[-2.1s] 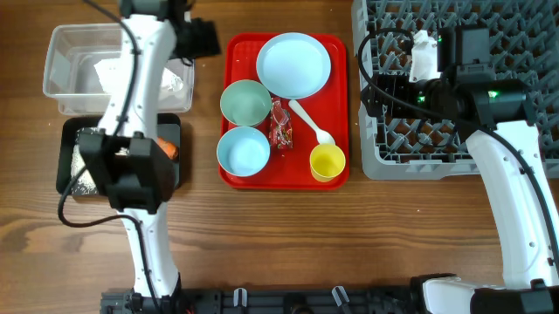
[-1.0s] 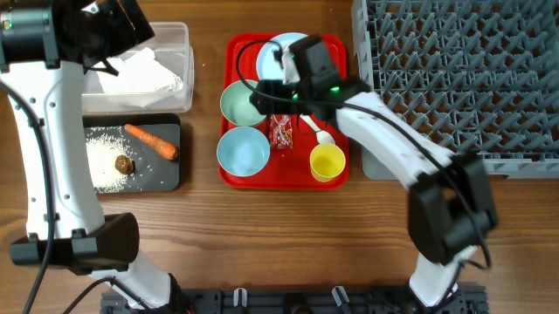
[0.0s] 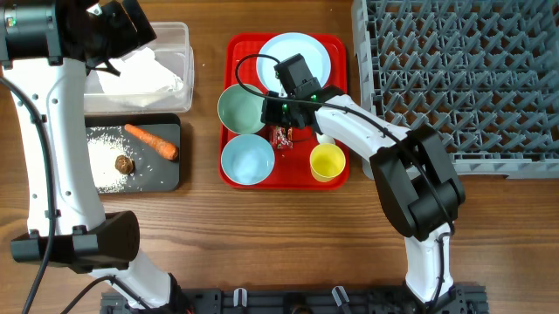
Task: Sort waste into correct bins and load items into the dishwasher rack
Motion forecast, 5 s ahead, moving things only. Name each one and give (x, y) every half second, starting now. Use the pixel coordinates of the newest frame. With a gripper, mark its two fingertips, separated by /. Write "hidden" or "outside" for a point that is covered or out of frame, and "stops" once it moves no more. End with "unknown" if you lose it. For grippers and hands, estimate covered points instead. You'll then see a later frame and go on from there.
green bowl: (243, 108) (260, 74) hidden hidden hidden (413, 14) (394, 38) (385, 44) stops
robot's right gripper: (265, 115)/(266, 115) (273, 94)/(274, 94) (409, 17)/(410, 17) (447, 2)/(447, 2) (434, 1)/(434, 1) (421, 11)/(422, 11) (372, 33)/(404, 17) (317, 63)/(356, 40) (262, 149)/(285, 132) (271, 156)/(276, 152) (271, 157)/(277, 152)

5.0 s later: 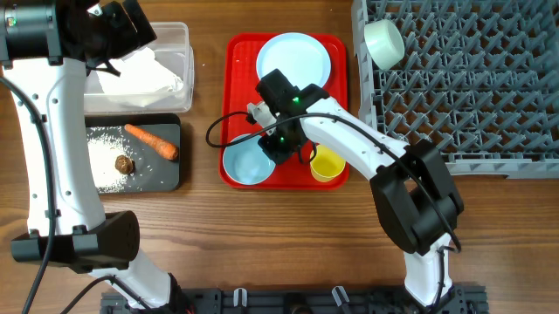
light blue bowl: (249, 160) (253, 161) (334, 72) hidden hidden hidden hidden hidden (431, 21) (429, 22) hidden
robot's right gripper: (271, 157)/(277, 152) (273, 145)/(273, 145) (360, 35)/(360, 35) (462, 27)/(463, 27) outside outside outside (446, 11)/outside (422, 28)/outside (417, 25)/outside (411, 24)/outside

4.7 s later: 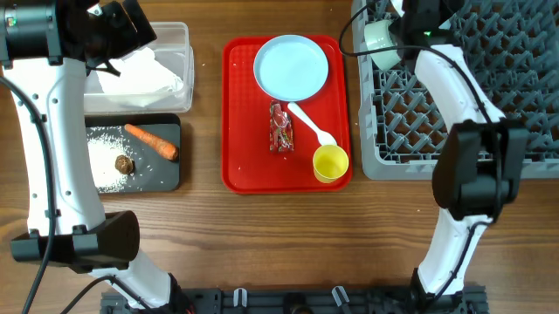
light blue plate: (291, 68) (291, 68) (291, 68) (291, 68) (286, 73) (283, 79) (332, 48) (416, 11) (489, 36) (482, 43) (479, 41)
red snack wrapper: (280, 127) (280, 127) (280, 127) (280, 127) (280, 132) (278, 138) (277, 140) (277, 140) stops
white plastic spoon: (313, 126) (313, 126) (313, 126) (313, 126) (315, 129) (317, 136) stops
robot's right gripper: (415, 18)/outside (405, 31)/(449, 10) (347, 27)/(393, 12) (303, 65)/(336, 65) (312, 86)/(326, 87) (318, 83)/(318, 83) (342, 30)/(342, 30) outside (555, 12)/(556, 12) (529, 18)/(529, 18) (550, 10)/(551, 10)

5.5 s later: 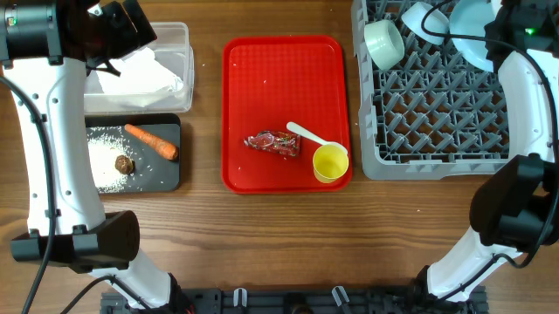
light blue plate: (480, 32) (476, 32) (483, 31) (488, 37) (494, 34) (500, 29) (494, 28) (487, 27) (486, 34) (484, 57) (486, 70)
robot's right gripper: (532, 22)/(533, 22) (522, 28)/(523, 28) (544, 19)/(545, 19) (540, 46)/(541, 46) (555, 39)/(556, 38) (557, 43)/(557, 43) (534, 49)/(534, 49) (536, 49)/(536, 49) (522, 58)/(522, 58) (474, 64)/(522, 73) (475, 20)/(531, 33)

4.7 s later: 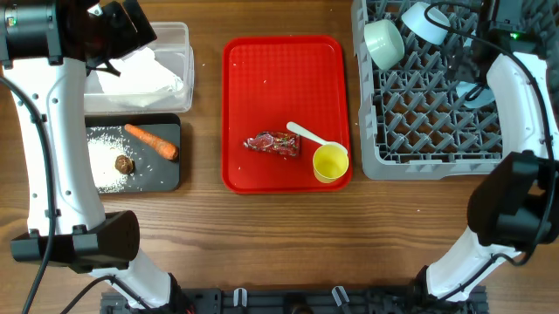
red snack wrapper: (273, 143) (273, 143) (273, 143) (273, 143) (273, 143) (275, 146) (278, 149) stops
robot's left gripper: (97, 55)/(146, 31) (97, 55)/(146, 31) (97, 55)/(146, 31) (125, 57)/(171, 32) (239, 113)/(281, 118) (253, 131)/(290, 141) (264, 134)/(283, 140) (270, 148)/(270, 148) (259, 112)/(259, 112) (260, 125)/(297, 139) (256, 145)/(293, 154)
robot's right gripper: (462, 71)/(510, 80) (448, 20)/(502, 23) (332, 83)/(367, 74) (361, 73)/(404, 68) (407, 69)/(454, 71) (408, 76)/(457, 78) stops

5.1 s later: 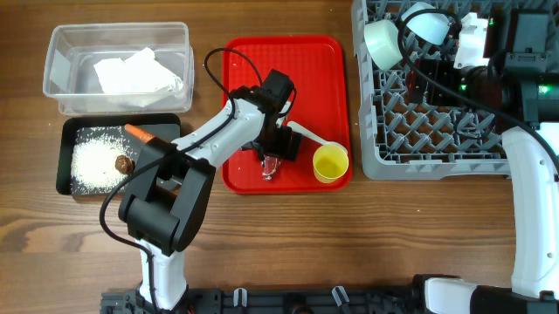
red snack wrapper: (278, 153) (273, 153) (264, 128) (155, 54) (145, 71) (145, 71) (145, 71) (145, 71) (145, 71) (145, 71) hidden
yellow cup: (330, 163) (330, 163) (330, 163) (330, 163) (330, 163) (330, 163) (329, 163) (323, 161) (314, 150) (296, 102) (290, 71)
robot's left gripper: (256, 146)/(292, 155) (274, 151)/(276, 152) (265, 119)/(265, 119) (151, 38)/(151, 38) (116, 53)/(156, 36) (207, 86)/(247, 81) (281, 131)/(321, 141) (287, 143)/(325, 156) (305, 151)/(305, 151) (284, 111)/(284, 111) (272, 69)/(272, 69)
robot's right gripper: (407, 79)/(457, 81) (407, 79)/(457, 81) (407, 79)/(457, 81) (407, 79)/(457, 81) (408, 78)/(457, 80) (408, 78)/(457, 80) (408, 78)/(457, 80) (408, 78)/(457, 80) (407, 79)/(457, 81) (391, 70)/(437, 69) (336, 75)/(350, 53)

